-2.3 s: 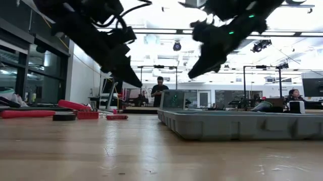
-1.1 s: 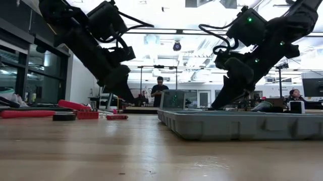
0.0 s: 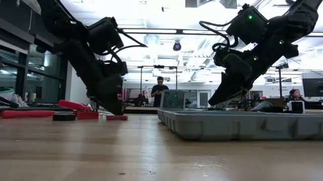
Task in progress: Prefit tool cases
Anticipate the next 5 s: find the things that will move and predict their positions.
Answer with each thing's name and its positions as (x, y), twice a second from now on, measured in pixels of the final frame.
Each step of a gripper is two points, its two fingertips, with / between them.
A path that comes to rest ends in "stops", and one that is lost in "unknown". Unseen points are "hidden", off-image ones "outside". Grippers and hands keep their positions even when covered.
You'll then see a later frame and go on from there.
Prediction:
small red bit holder: (117, 118) (117, 118) (117, 118) (120, 118) (125, 118) (127, 119) (127, 119) (132, 119) (139, 119) (142, 119) (143, 119)
gray plastic tool case: (244, 125) (244, 125) (244, 125) (244, 125) (244, 125) (244, 125) (244, 125) (249, 127) (256, 131) stops
robot's left gripper: (121, 115)/(123, 115) (127, 107)/(128, 107) (120, 109)/(121, 110) (115, 114)/(116, 115) (119, 122)/(120, 124) (120, 122)/(121, 124) (121, 122)/(122, 123) (123, 121)/(123, 122) (136, 118)/(137, 118) (142, 123)/(142, 123) (142, 123)/(142, 123)
robot's right gripper: (209, 104)/(209, 104) (202, 95)/(202, 95) (166, 103)/(166, 103) (143, 108)/(143, 108) (139, 111)/(140, 110) (139, 109)/(139, 109) (140, 111)/(141, 110) (157, 127)/(158, 127) (149, 121)/(150, 120) stops

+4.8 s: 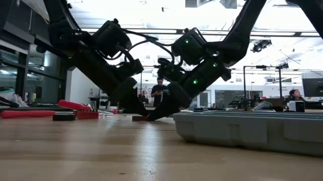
robot's right gripper: (149, 121)/(150, 120) (151, 121)/(152, 120) (151, 121)/(153, 119) (152, 120)/(155, 119) (151, 121)/(151, 121) (150, 120)/(150, 120) (148, 117)/(148, 117) (151, 118)/(151, 118) (153, 118)/(153, 118) (152, 119)/(152, 119) (157, 122)/(157, 122)

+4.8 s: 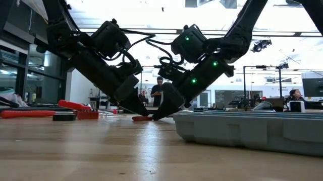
robot's left gripper: (144, 120)/(145, 121) (144, 121)/(145, 121) (144, 121)/(145, 121) (144, 120)/(145, 121) (144, 121)/(145, 121) (144, 120)/(145, 121) (149, 116)/(150, 116) (143, 112)/(144, 113) (143, 117)/(144, 118) (143, 117)/(144, 118) (149, 109)/(150, 110)
robot's right gripper: (155, 121)/(155, 121) (157, 122)/(157, 122) (155, 121)/(155, 121) (152, 120)/(152, 120) (150, 122)/(150, 122) (154, 121)/(154, 121) (153, 120)/(153, 120) (152, 121)/(152, 121) (148, 122)/(148, 122) (157, 116)/(157, 116) (214, 91)/(214, 91)

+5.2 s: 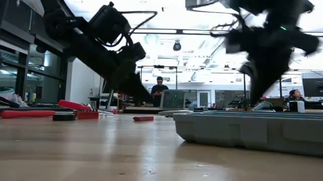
gray plastic tool case: (257, 131) (236, 126) (214, 122) (210, 121) (210, 121) (209, 120) (212, 120) (214, 120) (214, 120) (212, 120) (210, 120)
robot's left gripper: (155, 101)/(155, 101) (166, 97)/(167, 97) (155, 109)/(155, 110) (154, 111)/(155, 111) (148, 117)/(148, 117) (146, 131)/(146, 131) (150, 128)/(150, 127) (147, 109)/(148, 110) (145, 108)/(147, 108) (137, 114)/(143, 114) (138, 120)/(143, 120)
robot's right gripper: (253, 105)/(253, 105) (233, 119)/(233, 119) (217, 97)/(217, 97) (231, 101)/(231, 101) (232, 115)/(232, 115) (220, 116)/(220, 116) (206, 107)/(206, 107) (218, 103)/(218, 103) (240, 106)/(240, 106) (241, 112)/(241, 112) (238, 113)/(238, 113)

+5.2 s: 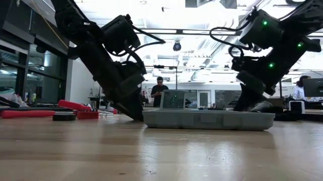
small red bit holder: (143, 119) (144, 118) (144, 118) (144, 118) (144, 118) (144, 118) (144, 118) (144, 118) (144, 118) (144, 118) (135, 117)
robot's left gripper: (138, 123)/(143, 124) (138, 117)/(143, 119) (137, 106)/(142, 109) (141, 95)/(147, 99) (147, 100)/(152, 103) (148, 103)/(153, 105) (147, 109)/(150, 108) (142, 113)/(142, 111) (141, 125)/(139, 124) (136, 125)/(136, 125) (124, 128)/(123, 126)
robot's right gripper: (235, 111)/(235, 111) (235, 111)/(235, 111) (234, 111)/(234, 111) (232, 109)/(232, 109) (231, 108)/(231, 108) (227, 102)/(227, 102) (226, 103)/(226, 103) (226, 104)/(226, 104) (226, 105)/(226, 105) (229, 107)/(229, 107) (229, 109)/(229, 109)

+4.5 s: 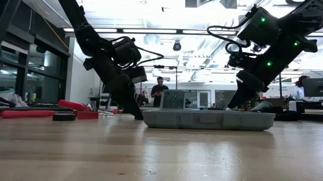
small red bit holder: (144, 118) (135, 117) (119, 115) (116, 117) stops
robot's left gripper: (136, 125)/(136, 125) (124, 128)/(123, 126) (113, 118)/(112, 114) (111, 119)/(111, 116) (112, 118)/(112, 114) (115, 116)/(116, 108) (120, 102)/(118, 104) (124, 92)/(123, 97) (112, 107)/(111, 112) (113, 105)/(114, 109) (113, 107)/(114, 110)
robot's right gripper: (229, 107)/(229, 107) (229, 109)/(229, 109) (230, 109)/(230, 109) (229, 109)/(229, 109) (230, 109)/(230, 109) (229, 109)/(229, 109) (228, 108)/(228, 108) (228, 108)/(228, 108) (228, 107)/(228, 107) (226, 106)/(226, 106) (222, 102)/(222, 102)

